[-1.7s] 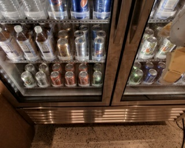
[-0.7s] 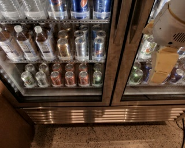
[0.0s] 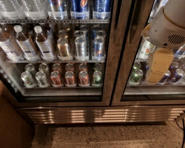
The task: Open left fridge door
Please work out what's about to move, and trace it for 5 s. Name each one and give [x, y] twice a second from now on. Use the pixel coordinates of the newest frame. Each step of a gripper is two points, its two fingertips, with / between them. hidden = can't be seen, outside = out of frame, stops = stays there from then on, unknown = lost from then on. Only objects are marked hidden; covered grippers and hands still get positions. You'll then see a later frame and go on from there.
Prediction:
robot gripper: [141, 34]/[148, 83] [140, 37]/[146, 84] [144, 39]/[153, 83] [150, 39]/[164, 82] [151, 39]/[165, 82] [148, 38]/[162, 81] [141, 36]/[156, 82] [138, 35]/[154, 83] [136, 35]/[155, 83] [136, 35]/[156, 83] [136, 35]/[157, 82]

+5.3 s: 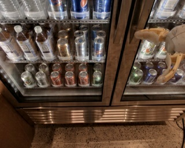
steel-framed glass fridge door: [61, 51] [61, 51] [61, 51] [61, 51] [61, 51] [61, 51] [61, 51] [61, 51] [61, 51] [64, 51] [71, 50]
robot gripper: [135, 35]/[157, 82] [132, 34]/[155, 80] [130, 28]/[153, 75] [131, 27]/[150, 73] [134, 27]/[147, 75] [131, 26]/[144, 74] [125, 25]/[138, 72] [125, 25]/[137, 72] [125, 24]/[137, 73] [125, 24]/[137, 73] [128, 25]/[138, 72]

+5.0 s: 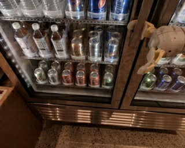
robot gripper: [128, 25]/[138, 72] [128, 26]/[131, 61] [129, 26]/[128, 52] [129, 26]/[128, 45] [128, 26]/[127, 43] [128, 26]/[127, 43] [128, 26]/[127, 43] [128, 26]/[127, 43] [128, 26]/[127, 43] [124, 33]/[127, 44] [125, 31]/[127, 44]

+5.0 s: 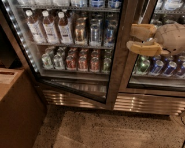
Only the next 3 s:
steel-framed glass fridge door: [72, 47] [70, 48] [69, 49] [69, 50] [68, 51] [61, 54] [44, 60]
robot gripper: [125, 31]/[127, 44] [127, 42]/[129, 44] [135, 40]/[136, 42] [134, 40]/[135, 42] [135, 41]/[136, 44] [130, 37]/[136, 62] [127, 39]/[140, 79]

